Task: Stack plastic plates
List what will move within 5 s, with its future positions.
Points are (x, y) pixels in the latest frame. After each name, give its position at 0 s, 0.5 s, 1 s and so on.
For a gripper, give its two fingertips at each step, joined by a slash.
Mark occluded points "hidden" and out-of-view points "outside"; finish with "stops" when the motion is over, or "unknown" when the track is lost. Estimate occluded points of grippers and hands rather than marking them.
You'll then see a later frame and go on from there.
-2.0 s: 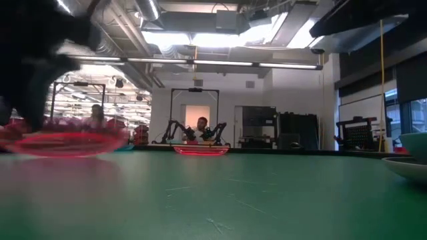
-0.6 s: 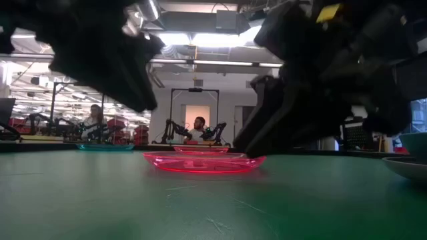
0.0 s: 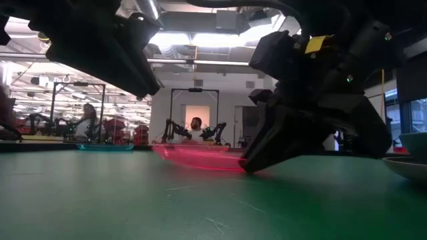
translucent pink plastic plate: (209, 159) (294, 119) (378, 79) (418, 100) hidden hidden hidden hidden hidden hidden hidden
translucent pink plastic plate: (201, 151) (201, 151) (201, 151) (201, 151) (201, 151) (201, 151) (201, 151) (201, 151) (201, 151) (202, 147) (214, 137)
robot's left gripper: (154, 91)/(145, 93) (154, 92)/(146, 93) (153, 92)/(145, 94) (156, 89)/(148, 91) (164, 86)/(157, 87) (205, 97)/(204, 98) (206, 116)/(208, 119) (201, 141)/(202, 145) (197, 150)/(199, 154) (197, 153)/(197, 153) (219, 123)/(219, 123)
robot's right gripper: (243, 164)/(240, 161) (260, 114)/(259, 114) outside outside outside (308, 51)/(306, 52) (304, 86)/(301, 82) (303, 85)/(300, 80) (301, 82)/(298, 78) stops

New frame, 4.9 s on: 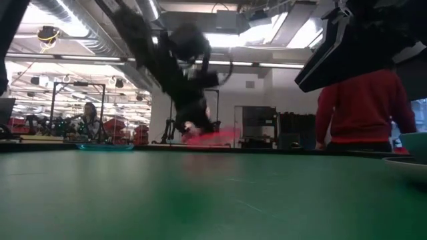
translucent pink plastic plate: (211, 137) (225, 136) (228, 156) (232, 158) (235, 131) (345, 79) (400, 85) (414, 120) (416, 129) (416, 129) hidden
robot's left gripper: (213, 133)/(213, 133) (211, 124)/(211, 124) (201, 156)/(201, 156) (204, 154)/(204, 155) (194, 109)/(186, 111) (169, 79)/(157, 80) (175, 83)/(165, 84) (168, 90)/(158, 90) (168, 89)/(159, 89) (168, 101)/(160, 102) (175, 100)/(168, 100)
robot's right gripper: (301, 82)/(298, 77) (294, 87)/(293, 83) (279, 135)/(273, 123) (263, 165)/(261, 159) (271, 131)/(271, 131) outside outside outside outside outside outside

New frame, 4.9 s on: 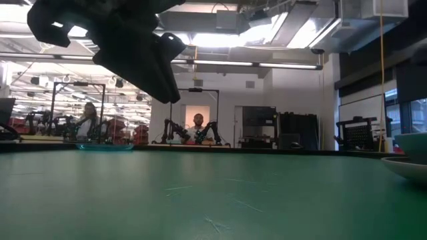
translucent teal plastic plate: (105, 147) (105, 147) (105, 147) (105, 147) (105, 147) (107, 146) (108, 145) (137, 144) (172, 139) (194, 147) (197, 153)
robot's left gripper: (175, 100)/(168, 100) (181, 95)/(175, 95) (156, 109)/(152, 111) (132, 112)/(131, 114) (118, 130)/(121, 134) (115, 149)/(118, 153) (117, 151)/(118, 152) (138, 146)/(138, 146) (161, 133)/(161, 133) (163, 129)/(162, 129) (154, 141)/(140, 141)
robot's right gripper: outside outside/(407, 55) (292, 75)/(283, 72) (271, 92)/(264, 90) (269, 94)/(262, 91) (267, 93)/(261, 90) (267, 93)/(261, 90) (267, 94)/(261, 91) (269, 97)/(263, 93) (270, 97)/(263, 93) (251, 101)/(246, 98)

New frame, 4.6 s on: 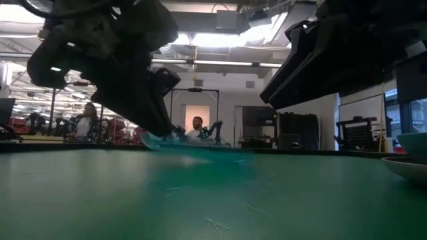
translucent teal plastic plate: (197, 149) (197, 154) (196, 158) (213, 139) (281, 89) hidden hidden hidden hidden hidden hidden
robot's left gripper: (167, 133)/(162, 133) (147, 134)/(129, 134) (118, 64)/(90, 58) (120, 74)/(93, 68) (121, 73)/(96, 66) (130, 71)/(109, 63) (130, 71)/(109, 63) (132, 68)/(110, 60) (186, 45)/(175, 42) (219, 50)/(214, 46) (171, 57)/(168, 54)
robot's right gripper: (269, 96)/(263, 92) (242, 109)/(237, 105) (214, 159)/(211, 151) (210, 160)/(210, 160) (287, 27)/(287, 27) outside outside outside (346, 77)/(332, 79) (302, 86)/(297, 88) (299, 52)/(296, 56)

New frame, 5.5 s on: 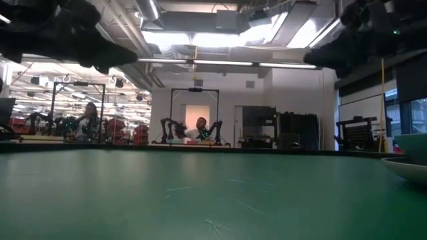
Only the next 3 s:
robot's left gripper: (139, 58)/(137, 56) (116, 47)/(116, 47) (116, 58)/(115, 58) stops
robot's right gripper: (306, 51)/(305, 53) (324, 57)/(324, 58) (334, 61)/(334, 62) (335, 66)/(334, 67) stops

